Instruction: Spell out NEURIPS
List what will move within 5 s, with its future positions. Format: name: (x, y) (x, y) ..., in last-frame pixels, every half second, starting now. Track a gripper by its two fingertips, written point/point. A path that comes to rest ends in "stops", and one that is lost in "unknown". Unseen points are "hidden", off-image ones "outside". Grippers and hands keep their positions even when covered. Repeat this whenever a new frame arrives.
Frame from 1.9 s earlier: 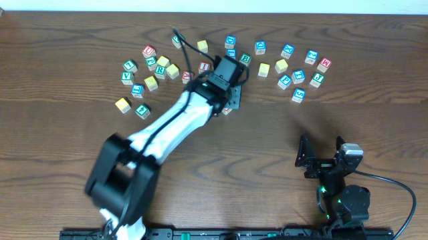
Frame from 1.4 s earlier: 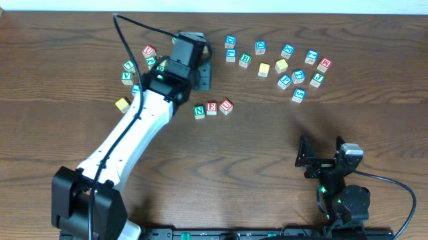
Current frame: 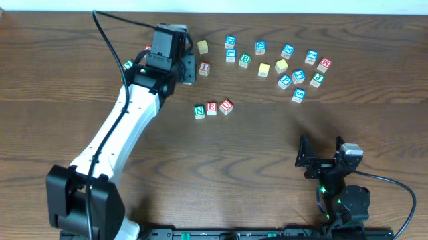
red I block: (204, 69) (204, 69) (204, 69) (204, 69) hidden hidden hidden hidden hidden (230, 87) (246, 96)
robot's left gripper: (180, 59)/(195, 60) (192, 47)/(210, 50) (196, 62)/(216, 67) (196, 63)/(216, 68) (200, 65)/(213, 68) (202, 65)/(211, 67) (203, 65)/(210, 67) (203, 65)/(210, 67) (207, 69)/(214, 70) (227, 82)/(234, 83) (251, 97)/(259, 98)

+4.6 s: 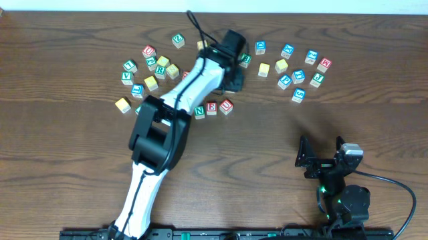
red I block: (230, 87) (250, 99) (258, 104) stops
robot's left gripper: (233, 85)/(240, 86) (256, 100)/(263, 101) (260, 101)/(274, 104) (254, 92)/(274, 95) (200, 57)/(223, 58) (160, 51)/(183, 48) (159, 51)/(182, 47) (161, 42)/(184, 39) (160, 41)/(184, 40) (144, 43)/(168, 41) (136, 50)/(158, 50)
robot's right gripper: (303, 136)/(336, 137) (303, 136)/(336, 137) (303, 136)/(336, 137) (303, 136)/(336, 137) (303, 136)/(336, 137) (304, 136)/(336, 137) (312, 132)/(345, 135) (310, 114)/(346, 116) (299, 74)/(335, 74) (286, 57)/(320, 57) (286, 51)/(320, 50)

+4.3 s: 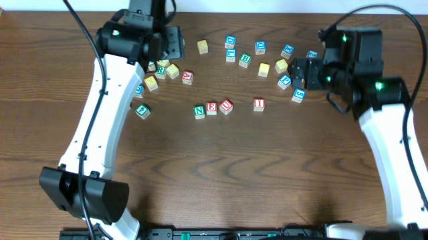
robot's left gripper: (153, 42)/(177, 41) (138, 48)/(162, 46) (151, 59)/(169, 63) (156, 65)/(172, 68) (156, 68)/(171, 71) (157, 72)/(171, 75) (157, 71)/(170, 74) (157, 71)/(171, 74) (160, 73)/(170, 75) (161, 74)/(168, 75) (167, 58)/(175, 59)
robot's right gripper: (289, 66)/(323, 66) (286, 51)/(320, 50) (286, 53)/(320, 52) stops

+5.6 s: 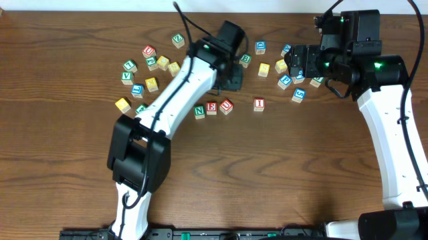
robot's left gripper: (230, 83)/(239, 84) (245, 97)/(253, 98) (243, 107)/(251, 107) (245, 106)/(252, 106) (244, 110)/(259, 111) (243, 111)/(258, 112) (241, 84)/(258, 87) (192, 58)/(210, 58) (173, 60)/(191, 59) (171, 59)/(189, 57) (170, 58)/(188, 56)

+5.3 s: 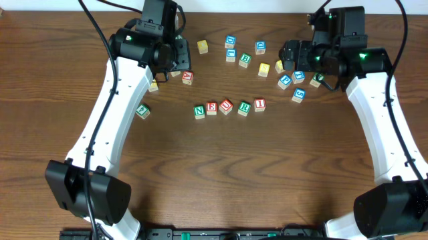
blue P block: (284, 82) (284, 82) (284, 82) (284, 82) (284, 82) (284, 82) (284, 82) hidden (275, 97) hidden hidden
robot's right gripper: (280, 53)/(312, 55) (281, 53)/(313, 55) (286, 51)/(315, 54) (284, 61)/(298, 67) (284, 68)/(297, 75) (281, 76)/(293, 83) (280, 77)/(291, 83) (282, 82)/(288, 85) (272, 92)/(279, 94) (267, 103)/(277, 105) (267, 107)/(277, 108)

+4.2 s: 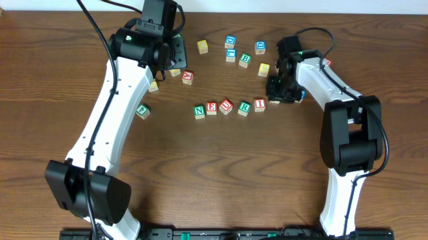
robot's right gripper: (271, 99)/(279, 101) (265, 105)/(276, 106) (268, 108)/(279, 108) (268, 103)/(280, 104) (269, 98)/(279, 100) (273, 94)/(280, 95) (274, 98)/(280, 99) (267, 100)/(276, 100) (264, 91)/(276, 92) (265, 77)/(277, 78) (266, 68)/(279, 69)

